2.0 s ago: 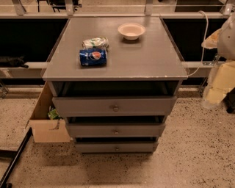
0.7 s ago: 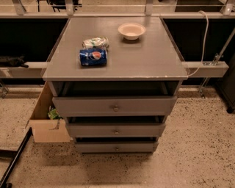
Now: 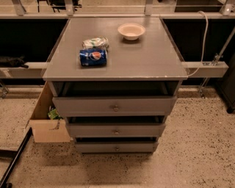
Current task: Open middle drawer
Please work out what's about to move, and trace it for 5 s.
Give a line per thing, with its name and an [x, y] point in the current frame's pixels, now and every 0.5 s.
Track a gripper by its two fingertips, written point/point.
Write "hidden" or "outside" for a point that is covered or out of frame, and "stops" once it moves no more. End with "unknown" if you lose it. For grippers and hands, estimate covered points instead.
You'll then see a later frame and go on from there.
gripper: outside outside outside outside [192, 137]/[191, 187] [177, 130]/[178, 187] [163, 123]/[165, 187] [138, 132]/[138, 187] [127, 122]/[126, 183] [127, 124]/[126, 182] [135, 126]/[134, 180]

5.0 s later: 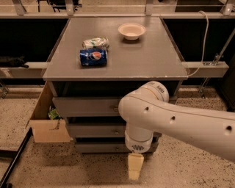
gripper: [135, 126]/[134, 180] [142, 131]/[140, 183] [145, 133]/[142, 186] [137, 133]/[135, 187] [129, 134]/[128, 187] [130, 134]/[129, 187] [147, 134]/[145, 186] [153, 136]/[150, 185] [150, 137]/[148, 187] [148, 140]/[147, 187] [147, 140]/[145, 187]

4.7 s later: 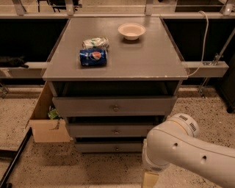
gripper: [148, 141]/[146, 187] [146, 139]/[145, 187] [145, 137]/[143, 186] [139, 131]/[137, 178] [130, 126]/[129, 169] [131, 127]/[129, 169] [139, 129]/[137, 170] [140, 132]/[138, 173] [144, 134]/[141, 174] [146, 135]/[144, 175] [147, 139]/[144, 179]

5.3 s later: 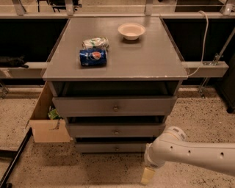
gripper: [148, 144]/[144, 183] [144, 141]/[141, 181] [142, 140]/[138, 180] [142, 139]/[139, 180] [141, 137]/[139, 179] [139, 136]/[139, 178] [139, 135]/[139, 178] [135, 131]/[134, 171] [133, 126]/[131, 165] [133, 124]/[131, 162] [133, 124]/[131, 163]

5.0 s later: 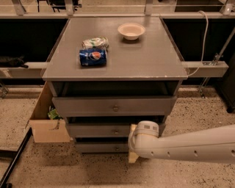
gripper: [133, 124]/[131, 163] [131, 123]/[130, 161] [130, 124]/[128, 161] [130, 126]/[128, 163] [131, 127]/[128, 163] [133, 127]/[129, 163] [134, 127]/[131, 163] [137, 123]/[133, 159] [135, 123]/[132, 159] [133, 122]/[130, 158] [135, 123]/[129, 158]

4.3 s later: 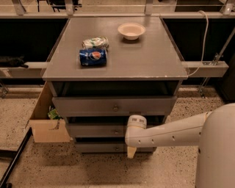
gripper: [133, 122]/[130, 158] [134, 123]/[130, 158] [136, 124]/[129, 158] [137, 124]/[129, 159] [136, 124]/[129, 159] [128, 123]/[127, 158] [125, 122]/[127, 157] [126, 118]/[126, 147] [126, 117]/[126, 144] [127, 117]/[126, 145] [126, 118]/[126, 142]

